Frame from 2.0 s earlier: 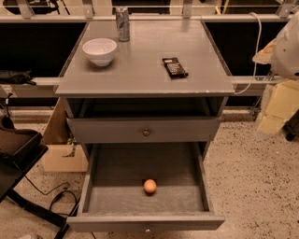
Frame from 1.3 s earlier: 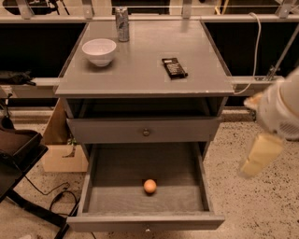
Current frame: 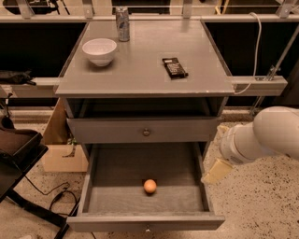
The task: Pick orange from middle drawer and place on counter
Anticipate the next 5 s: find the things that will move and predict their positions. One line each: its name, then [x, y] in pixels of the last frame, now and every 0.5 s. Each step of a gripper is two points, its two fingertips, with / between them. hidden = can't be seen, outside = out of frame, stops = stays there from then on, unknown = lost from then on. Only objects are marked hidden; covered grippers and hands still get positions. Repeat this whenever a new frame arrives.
robot gripper: [203, 181]/[218, 127] [195, 183]/[209, 132] [184, 188]/[196, 141] [172, 193]/[184, 150] [162, 195]/[174, 156] [153, 201]/[163, 163] [148, 203]/[158, 166] [145, 203]/[153, 170] [144, 198]/[149, 176] [143, 193]/[147, 179] [143, 192]/[147, 179]

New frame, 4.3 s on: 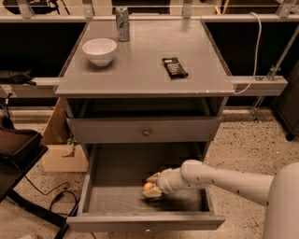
orange: [150, 189] [150, 188] [152, 187] [156, 175] [165, 144] [176, 108] [179, 96] [176, 74] [171, 46] [169, 28] [167, 20]
robot gripper: [143, 193]/[147, 180] [143, 192]/[147, 179] [145, 192]/[148, 178] [148, 181]/[151, 166] [155, 151]/[159, 134] [164, 112]/[170, 97] [166, 99]/[173, 84] [164, 77]/[170, 63] [160, 49]/[165, 36] [158, 31]/[164, 17] [157, 22]/[164, 8]

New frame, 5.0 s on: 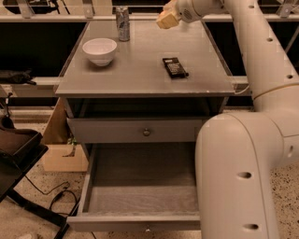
orange: [167, 20] [164, 27] [160, 39] [156, 49] [155, 51] [155, 51] [155, 52] [153, 58] [153, 61] stops
robot gripper: [157, 22]/[164, 8] [155, 29]/[162, 16] [151, 40]/[159, 30] [148, 49]/[156, 41] [146, 50]/[155, 43] [146, 51]/[155, 43] [145, 51]/[155, 42] [143, 57]/[157, 39] [141, 55]/[158, 34] [140, 50]/[158, 27] [141, 43]/[160, 18]

